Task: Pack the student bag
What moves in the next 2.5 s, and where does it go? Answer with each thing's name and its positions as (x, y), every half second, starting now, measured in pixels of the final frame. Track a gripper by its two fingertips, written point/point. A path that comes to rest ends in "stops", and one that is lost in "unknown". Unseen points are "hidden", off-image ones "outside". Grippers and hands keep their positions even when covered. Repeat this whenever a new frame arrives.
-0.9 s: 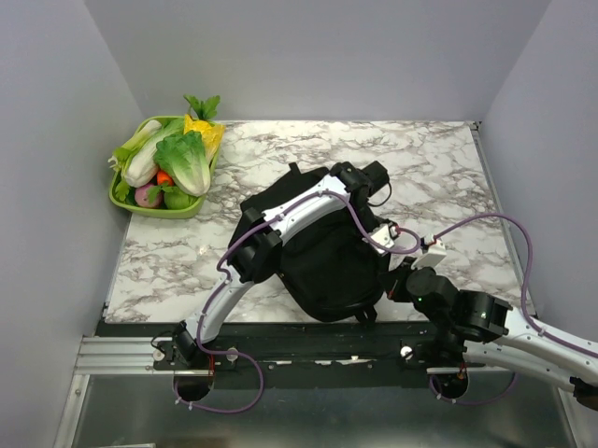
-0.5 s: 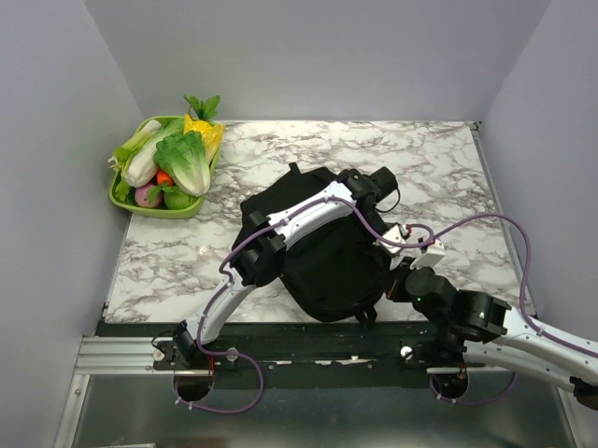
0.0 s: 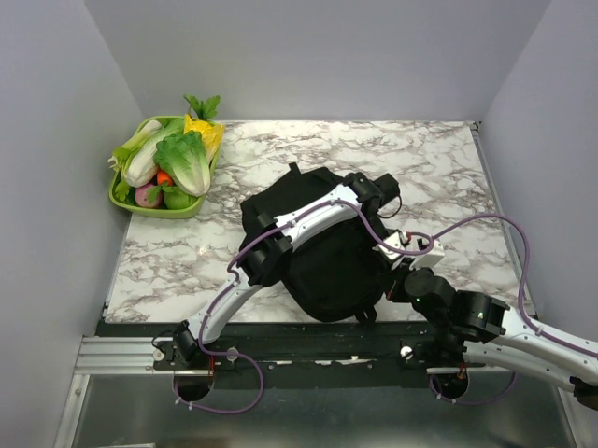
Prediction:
black backpack: (316, 243) (325, 243) (327, 234) (326, 231) (323, 237) (323, 237)
robot's left gripper: (391, 267)/(386, 270) (405, 251)/(405, 251) (409, 205)/(409, 205) (371, 179)/(371, 179) (349, 161)/(355, 171) (317, 145)/(337, 169)
robot's right gripper: (379, 275)/(379, 275) (381, 276)/(381, 276) (381, 277)/(381, 277) (383, 271)/(383, 271) (366, 265)/(366, 265) (351, 248)/(381, 251)

